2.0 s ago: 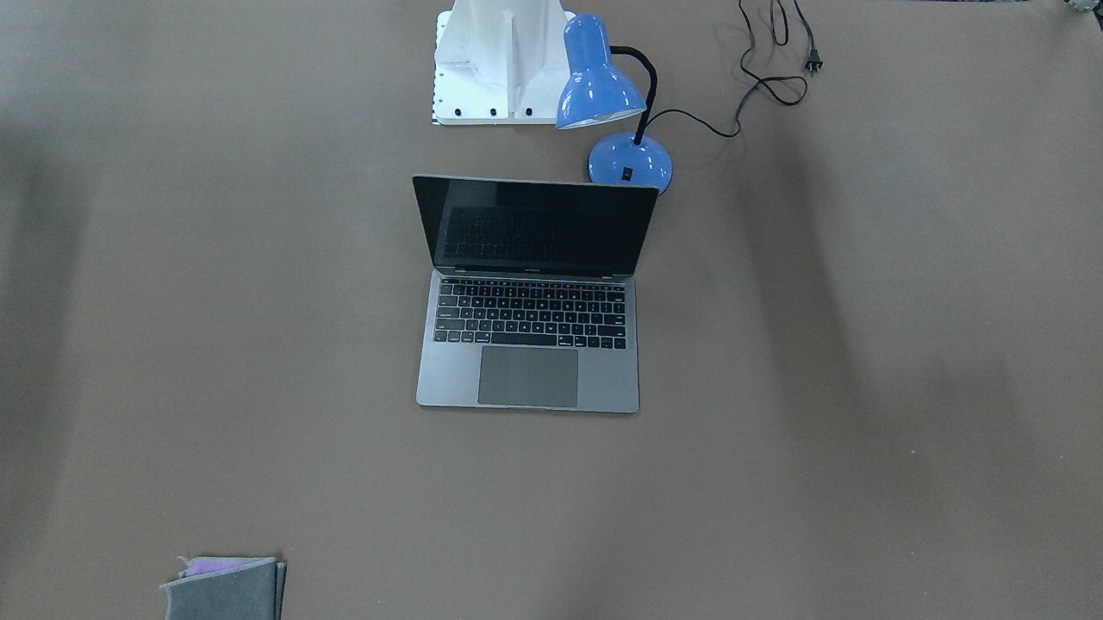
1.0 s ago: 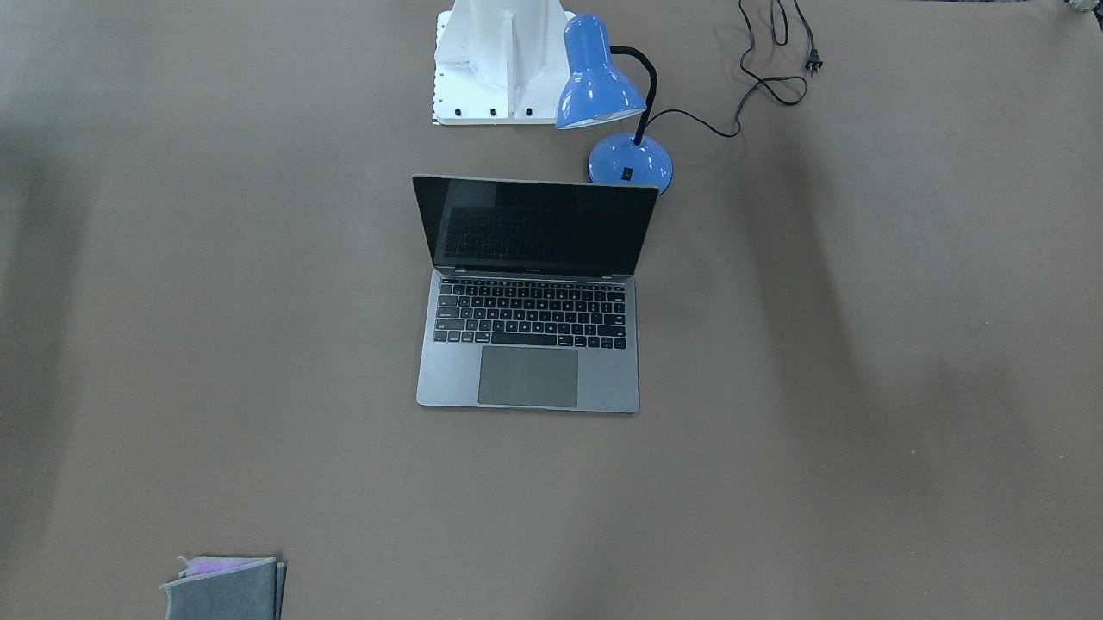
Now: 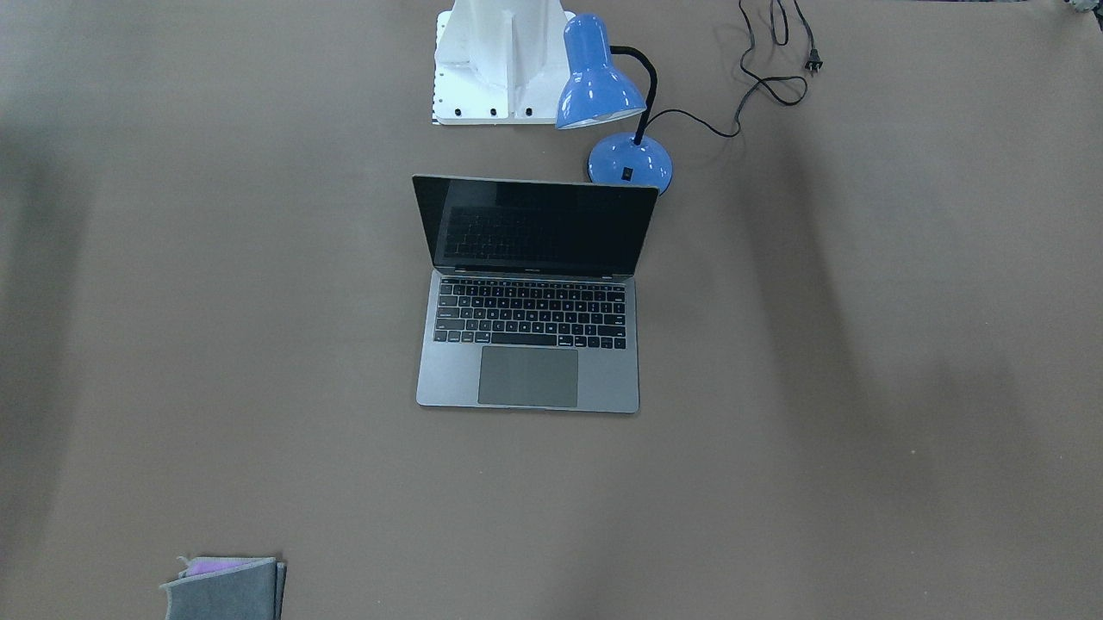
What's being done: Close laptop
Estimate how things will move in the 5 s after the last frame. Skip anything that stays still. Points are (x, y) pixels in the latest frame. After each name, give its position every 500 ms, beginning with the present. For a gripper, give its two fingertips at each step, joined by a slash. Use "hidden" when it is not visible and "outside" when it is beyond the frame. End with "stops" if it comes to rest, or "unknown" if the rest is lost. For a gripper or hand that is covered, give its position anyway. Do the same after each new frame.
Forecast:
robot's left gripper: outside outside outside outside outside outside outside/(1064, 281) (924, 262)/(916, 260) (729, 225)/(729, 225) (689, 212)/(689, 212) (677, 205)/(677, 205)
robot's right gripper: outside outside outside outside outside outside outside (151, 224)/(143, 227) (267, 179)/(267, 179) (336, 165)/(336, 165) (380, 145)/(380, 145)

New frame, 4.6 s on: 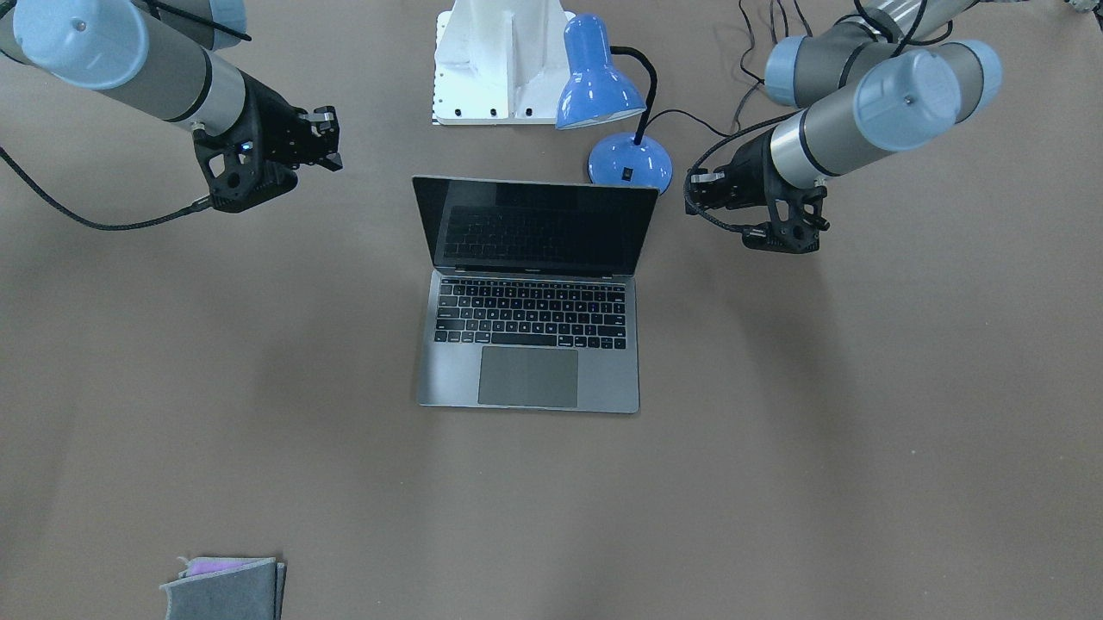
silver laptop: (533, 293) (533, 293) (533, 293) (533, 293) (531, 308) (529, 334) stops
robot's left gripper: (684, 209)/(684, 209) (675, 204)/(675, 204) (647, 191)/(647, 191) (631, 183)/(631, 183) (607, 192)/(607, 192) (629, 273)/(629, 273) (640, 317)/(640, 317) (634, 354)/(634, 354) (632, 396)/(632, 396) (609, 387)/(609, 387) (644, 397)/(644, 397)
robot's right gripper: (345, 162)/(345, 162) (394, 141)/(394, 141) (436, 141)/(436, 141) (438, 164)/(438, 164) (438, 196)/(438, 196) (420, 226)/(420, 226) (432, 289)/(432, 289) (457, 334)/(457, 334) (458, 361)/(458, 361) (452, 373)/(452, 373) (446, 377)/(446, 377)

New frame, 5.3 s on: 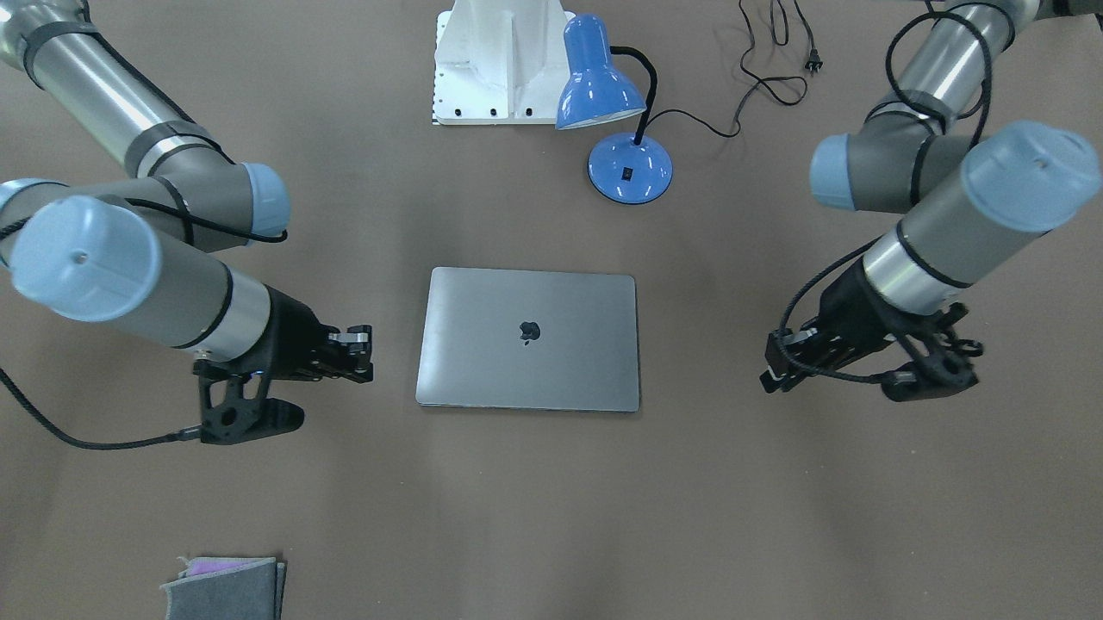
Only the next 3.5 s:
robot's left gripper: (768, 388)/(757, 389) (1025, 305)/(967, 305) outside/(1068, 240) outside/(1101, 241) outside stops
robot's right gripper: (378, 371)/(375, 372) (215, 361)/(165, 366) outside outside outside stops

